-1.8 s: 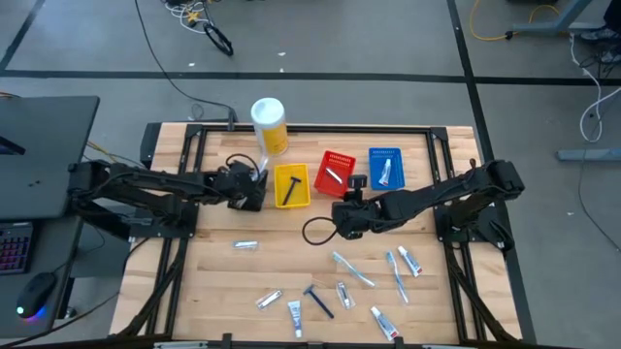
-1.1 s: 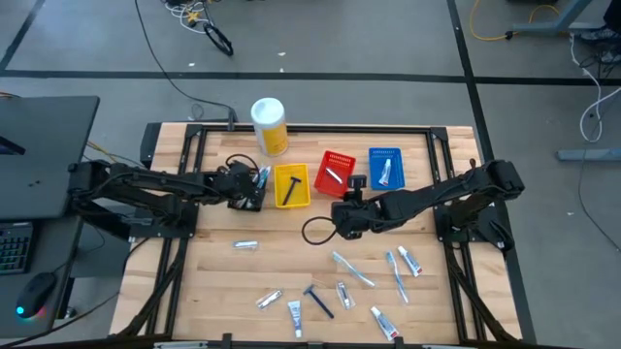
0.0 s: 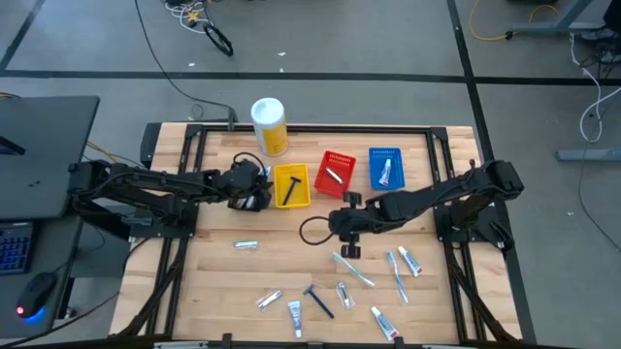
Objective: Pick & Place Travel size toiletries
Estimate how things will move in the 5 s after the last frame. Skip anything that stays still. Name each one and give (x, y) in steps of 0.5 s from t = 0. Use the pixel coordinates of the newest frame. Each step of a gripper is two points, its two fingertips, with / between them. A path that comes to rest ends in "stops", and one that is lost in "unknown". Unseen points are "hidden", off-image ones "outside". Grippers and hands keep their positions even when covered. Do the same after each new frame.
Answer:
robot's left gripper: (268, 177)/(273, 183) (279, 173)/(283, 179) (289, 188)/(290, 196) (290, 221)/(288, 230) (299, 258)/(296, 268) (323, 292)/(320, 303) (325, 295)/(321, 308) (317, 293)/(313, 302) (318, 289)/(317, 292) (319, 261)/(320, 264) (306, 197)/(309, 199)
robot's right gripper: (336, 232)/(337, 224) (350, 248)/(352, 239) (345, 250)/(347, 241) (334, 250)/(334, 241) (329, 246)/(329, 237) (348, 283)/(347, 274) (352, 297)/(352, 287) (353, 296)/(353, 287) (353, 295)/(352, 286) (351, 292)/(351, 282) (350, 289)/(350, 280)

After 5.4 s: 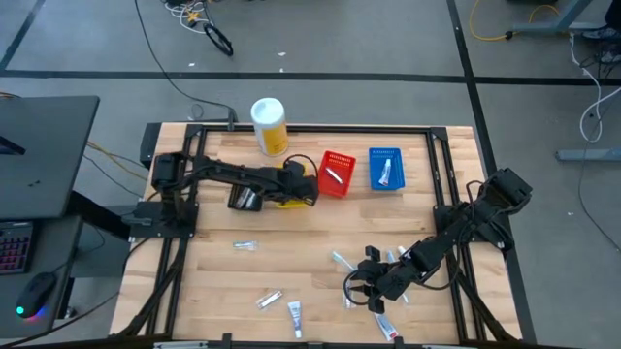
wrapped nail clipper: (245, 245) (245, 245) hidden hidden hidden hidden hidden hidden (320, 236) stops
robot's left gripper: (296, 185)/(300, 186) (299, 190)/(303, 193) (291, 229)/(294, 235) (257, 243)/(261, 254) (236, 237)/(237, 248) (241, 239)/(241, 248) (263, 237)/(264, 240) (315, 238)/(315, 243) (316, 230)/(316, 235) stops
robot's right gripper: (351, 290)/(351, 280) (352, 289)/(352, 280) (351, 288)/(351, 278) (343, 273)/(343, 264) (334, 261)/(334, 252) (329, 259)/(329, 250) (325, 254)/(325, 245) (321, 242)/(323, 232) (316, 240)/(317, 228) (315, 238)/(316, 230) (315, 237)/(316, 233)

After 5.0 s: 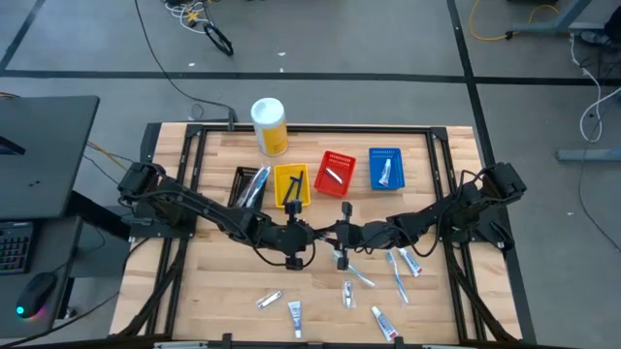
wrapped nail clipper: (321, 236) hidden hidden hidden hidden hidden (343, 180) stops
robot's left gripper: (317, 230)/(317, 235) (316, 214)/(318, 226) stops
robot's right gripper: (315, 237)/(316, 233) (332, 226)/(332, 222) (328, 177)/(331, 174) (328, 172)/(331, 169) (331, 177)/(335, 171) (338, 178)/(341, 171) (393, 233)/(398, 227) (408, 258)/(413, 252) stops

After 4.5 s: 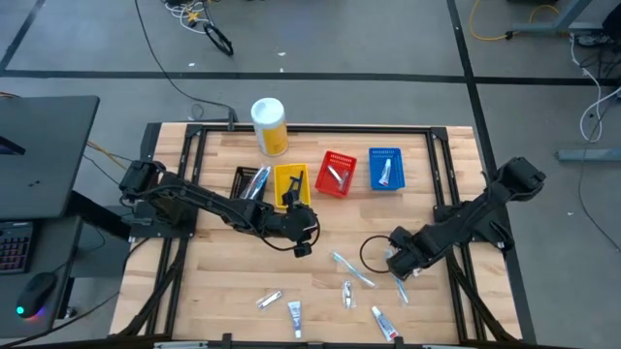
small toothpaste tube: (409, 261) (409, 260) hidden hidden hidden hidden hidden (390, 174) stops
robot's left gripper: (317, 215)/(319, 226) (317, 215)/(319, 226) (317, 215)/(319, 226) (317, 215)/(319, 226) (317, 215)/(319, 226) (317, 215)/(319, 226) (317, 215)/(319, 226) (317, 222)/(319, 233) (330, 248)/(330, 259) stops
robot's right gripper: (406, 259)/(412, 253) (403, 256)/(409, 250) (396, 254)/(400, 250) (380, 212)/(384, 209) (384, 165)/(389, 162) (374, 160)/(380, 155) (363, 164)/(370, 160) (341, 216)/(344, 208) (355, 266)/(356, 257) (354, 279)/(355, 270) (348, 265)/(349, 262)

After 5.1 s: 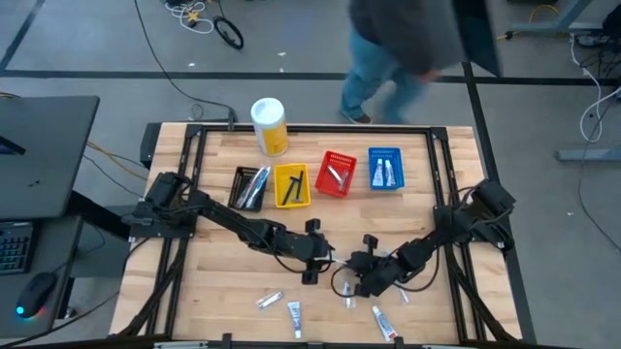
wrapped toothbrush: (351, 265) (333, 254) (330, 255) (325, 250) (301, 223) (266, 184) (255, 179) stops
robot's left gripper: (335, 250)/(334, 261) (329, 251)/(328, 263) (322, 247)/(322, 253) (320, 246)/(320, 248) (305, 228)/(305, 229) (255, 182)/(256, 183) (256, 178)/(257, 179) (252, 180)/(258, 184) (247, 176)/(255, 182) (275, 198)/(278, 206) (290, 271)/(290, 283)
robot's right gripper: (346, 264)/(346, 262) (326, 258)/(327, 257) (326, 254)/(326, 253) (326, 252)/(327, 245) (348, 240)/(350, 233) (349, 243)/(351, 236) (342, 243)/(344, 236) (340, 240)/(343, 229) (363, 235)/(368, 226) (370, 247)/(376, 238) (367, 245)/(372, 236)

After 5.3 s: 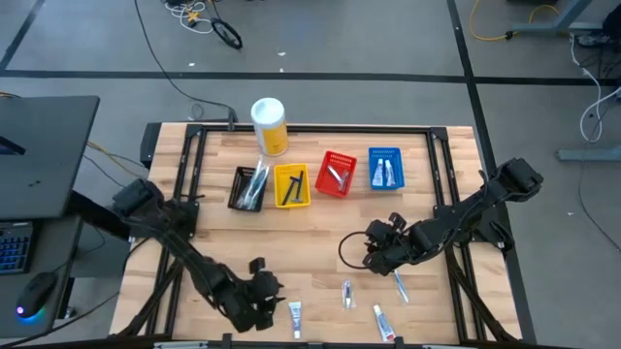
wrapped nail clipper: (270, 300) (270, 300) (270, 300) hidden hidden (332, 168) (331, 175) (329, 181) stops
robot's left gripper: (284, 288)/(285, 299) (269, 297)/(273, 307) (272, 292)/(274, 296) (295, 256)/(297, 260) (330, 193)/(332, 196) (330, 166)/(333, 170) (334, 172)/(336, 176) (332, 173)/(337, 181) (330, 182)/(334, 191) (313, 214)/(318, 223) (310, 223)/(315, 232)
robot's right gripper: (365, 243)/(371, 235) (364, 244)/(369, 235) (362, 244)/(367, 235) (363, 245)/(368, 236) (360, 246)/(365, 238) (357, 248)/(362, 239) (356, 247)/(361, 238) (355, 254)/(359, 245) (369, 266)/(374, 258) (391, 274)/(398, 267) (384, 296)/(388, 287)

